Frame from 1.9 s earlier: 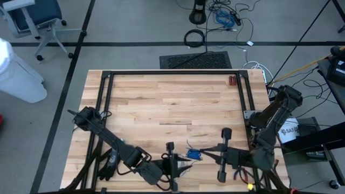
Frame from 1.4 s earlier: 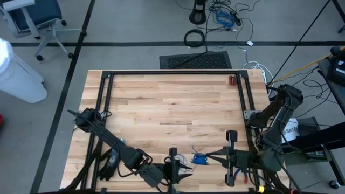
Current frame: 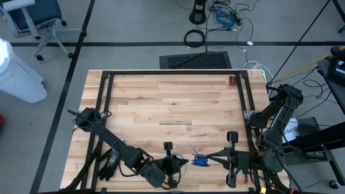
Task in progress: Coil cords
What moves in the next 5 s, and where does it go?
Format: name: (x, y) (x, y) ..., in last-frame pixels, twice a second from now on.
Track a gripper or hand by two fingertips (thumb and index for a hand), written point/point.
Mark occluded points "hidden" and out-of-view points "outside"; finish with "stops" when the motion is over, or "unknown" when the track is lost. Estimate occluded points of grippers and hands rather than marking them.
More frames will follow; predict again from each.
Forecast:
spool of blue wire: (201, 161) (198, 162) (194, 162) (190, 161) (184, 153) (180, 145) (178, 140) (178, 138) (180, 140) (188, 149) (202, 165)
robot's left gripper: (188, 161)/(188, 161) (178, 158)/(178, 158) (172, 166)/(172, 166) (171, 162)/(171, 163) (173, 161)/(173, 162) (177, 152)/(177, 152) (182, 150)/(182, 150) (189, 147)/(189, 147) (189, 149)/(191, 153) (189, 160)/(190, 164) (191, 170)/(191, 175)
robot's right gripper: (207, 156)/(207, 156) (206, 158)/(206, 158) (199, 157)/(199, 157) (197, 160)/(197, 160) (190, 149)/(190, 149) (184, 141)/(184, 141) (185, 137)/(185, 137) (184, 135)/(184, 135) (184, 137)/(184, 137) (194, 144)/(194, 144) (208, 159)/(208, 159)

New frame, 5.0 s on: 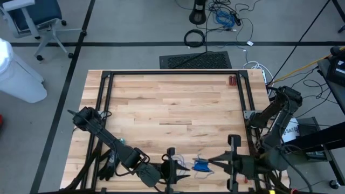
robot's left gripper: (191, 170)/(191, 175) (200, 173)/(200, 179) (200, 174)/(200, 179) (199, 180)/(198, 185) (199, 174)/(199, 179) (199, 177)/(199, 182) (200, 177)/(199, 182) (201, 177)/(200, 180) (199, 173)/(199, 173) (190, 164)/(190, 164) (176, 159)/(176, 159)
robot's right gripper: (208, 159)/(208, 159) (210, 161)/(210, 161) (213, 163)/(213, 163) (213, 164)/(213, 164) (213, 164)/(213, 164) (213, 164)/(213, 164) (212, 163)/(212, 163) (210, 161)/(210, 161) (209, 161)/(209, 161) (209, 162)/(209, 162) (205, 160)/(205, 160)

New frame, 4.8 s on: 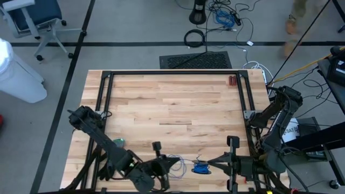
spool of blue wire: (201, 168) (194, 164) (186, 160) (179, 153) (175, 149) (174, 146) (175, 146) (180, 147) (187, 148) (188, 148) (191, 148)
blue and gray office chair: (40, 24) (40, 24) (40, 24) (40, 24) (40, 24) (40, 24) (40, 24) (39, 26) (33, 29) (29, 30) (29, 30)
human hand: outside outside outside outside outside outside outside outside (39, 0)/(42, 2) (20, 0)/(23, 2) (20, 1)/(21, 2)
robot's left gripper: (180, 158)/(180, 158) (171, 163)/(171, 163) (170, 165)/(170, 166) (171, 167)/(171, 167) (177, 159)/(177, 159) (182, 154)/(182, 156) (185, 156)/(186, 160) (173, 170)/(174, 174) (171, 172)/(172, 176) (171, 172)/(172, 176) (171, 167)/(172, 171)
robot's right gripper: (208, 162)/(208, 162) (201, 162)/(201, 162) (192, 156)/(192, 156) (186, 148)/(186, 148) (182, 143)/(182, 143) (182, 142)/(182, 142) (181, 142)/(181, 141) (187, 142)/(187, 142) (194, 144)/(194, 144) (195, 144)/(195, 144) (199, 144)/(199, 144)

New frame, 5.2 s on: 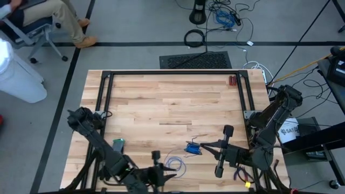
spool of blue wire: (193, 148) (199, 151) (199, 150) (199, 150) (199, 150) (199, 151) (199, 152) (197, 160) (195, 161) (193, 159) (187, 153)
loose blue wire: (177, 163) (178, 163) (178, 163) (178, 163) (178, 163) (177, 164) (176, 164) (173, 162) (170, 161) stops
human hand: (21, 1)/(23, 2) (24, 1)/(25, 2) (26, 0)/(28, 1) (25, 0)/(27, 1) (28, 0)/(31, 1) (32, 0)/(36, 1) (36, 0)/(40, 1) (32, 0)/(36, 1) stops
robot's left gripper: (177, 169)/(177, 173) (185, 156)/(187, 163) (186, 152)/(187, 159) (186, 149)/(187, 157) (187, 151)/(187, 154) (183, 151)/(183, 151) (171, 146)/(171, 146) (160, 140)/(160, 140) (156, 142)/(156, 142) (149, 140)/(149, 140) (161, 138)/(161, 139)
robot's right gripper: (200, 144)/(200, 144) (207, 146)/(207, 146) (207, 146)/(207, 146) (207, 146)/(207, 146) (207, 146)/(207, 146) (207, 146)/(207, 146) (206, 147)/(206, 147) (204, 158)/(204, 158) (200, 156)/(200, 156) (199, 154)/(199, 154) (191, 146)/(191, 146)

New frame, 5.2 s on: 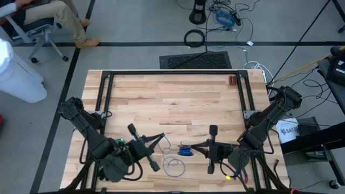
spool of blue wire: (185, 150) (183, 147) (178, 137) (177, 135) (179, 136) (183, 140) (184, 145) (185, 147) (187, 148) (190, 151) (194, 154)
loose blue wire: (171, 158) (170, 156) (171, 157) (176, 158) (179, 159) (180, 160) (180, 161) (180, 162) (179, 164) (179, 162) (179, 161)
human hand: (31, 0)/(34, 1) (31, 0)/(34, 1) (36, 0)/(40, 1) (36, 0)/(40, 1) (36, 0)/(41, 1) (36, 0)/(41, 2) (36, 0)/(41, 2) (35, 0)/(40, 1) (34, 0)/(38, 1) (33, 0)/(36, 1) (31, 0)/(35, 1)
robot's left gripper: (165, 133)/(165, 133) (167, 133)/(167, 133) (177, 135)/(177, 135) (189, 142)/(189, 142) (194, 150)/(195, 150) (195, 155)/(195, 155) (196, 154)/(196, 154) (195, 159)/(196, 165) (189, 174)/(190, 180) (191, 172)/(191, 173) (186, 178)/(186, 179)
robot's right gripper: (191, 146)/(191, 146) (189, 143)/(189, 143) (183, 134)/(183, 134) (184, 132)/(184, 132) (184, 133)/(184, 133) (189, 136)/(189, 136) (191, 142)/(191, 142) (192, 143)/(192, 143) stops

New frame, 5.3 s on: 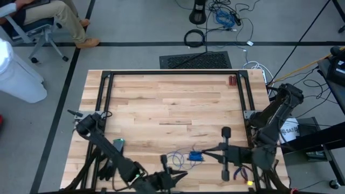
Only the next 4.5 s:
spool of blue wire: (196, 156) (199, 160) (199, 160) (200, 162) (195, 159) (191, 156) (186, 152) (183, 148) stops
robot's left gripper: (187, 172)/(188, 173) (195, 167)/(197, 176) (197, 168)/(197, 171) (191, 164)/(192, 164) (182, 155)/(182, 155) (177, 164)/(177, 164) (185, 163)/(185, 163) (191, 155)/(192, 155) (191, 152)/(192, 157) (191, 152)/(193, 157)
robot's right gripper: (201, 151)/(201, 151) (205, 155)/(205, 155) (205, 155)/(205, 155) (206, 156)/(206, 156) (206, 159)/(206, 159) (200, 153)/(200, 153) (191, 146)/(191, 146) (189, 144)/(189, 144) stops

